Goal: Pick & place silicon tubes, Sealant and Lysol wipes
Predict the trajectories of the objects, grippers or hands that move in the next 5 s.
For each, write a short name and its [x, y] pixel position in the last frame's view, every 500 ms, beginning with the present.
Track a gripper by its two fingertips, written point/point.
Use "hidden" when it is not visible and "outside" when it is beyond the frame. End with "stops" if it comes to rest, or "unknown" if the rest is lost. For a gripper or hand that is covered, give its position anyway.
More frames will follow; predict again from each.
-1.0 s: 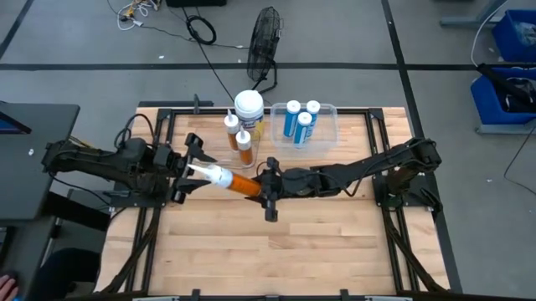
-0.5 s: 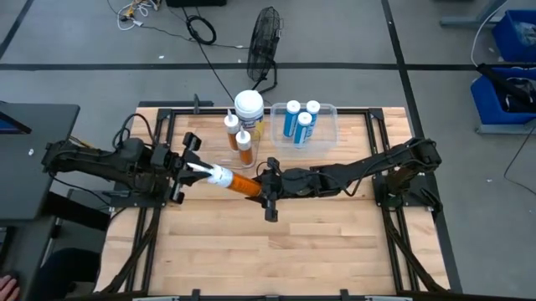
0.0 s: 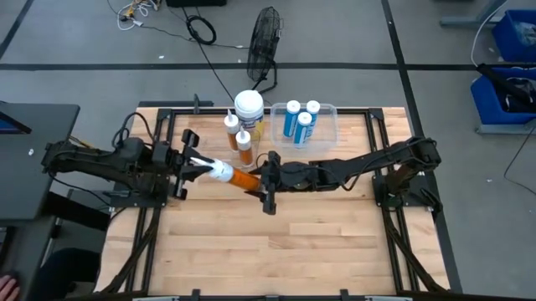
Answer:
orange sealant tube with white nozzle: [229, 174] [223, 171] [222, 157] [224, 144] [229, 144] [229, 145] [227, 149] [227, 149] [224, 149] stops
robot's left gripper: [214, 163]/[213, 167] [217, 158]/[217, 161] [218, 140]/[219, 143] [223, 125]/[225, 128] [233, 124]/[235, 127] [233, 126]/[234, 129] [231, 128]/[232, 130] [230, 128]/[232, 131] [228, 128]/[232, 133] [214, 115]/[220, 125] [219, 156]/[219, 157]
robot's right gripper: [245, 192]/[247, 174] [247, 188]/[250, 171] [253, 190]/[255, 175] [257, 189]/[259, 174] [260, 190]/[262, 176] [261, 190]/[262, 176] [261, 189]/[262, 175] [261, 189]/[262, 175] [261, 189]/[263, 175] [262, 189]/[263, 175] [263, 183]/[263, 183]

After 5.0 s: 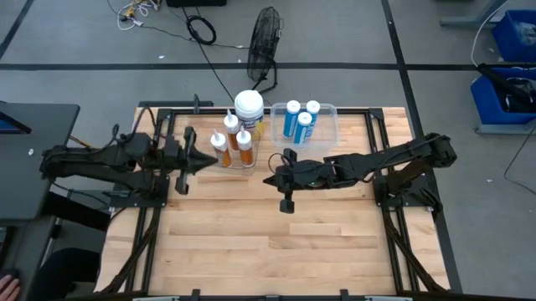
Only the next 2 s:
robot's left gripper: [219, 159]/[219, 159] [220, 174]/[220, 174] [212, 179]/[212, 179] [203, 176]/[203, 176] [203, 177]/[203, 177]
robot's right gripper: [264, 183]/[264, 182] [297, 179]/[297, 179] [325, 172]/[325, 172] [330, 176]/[330, 176] [342, 177]/[342, 177]

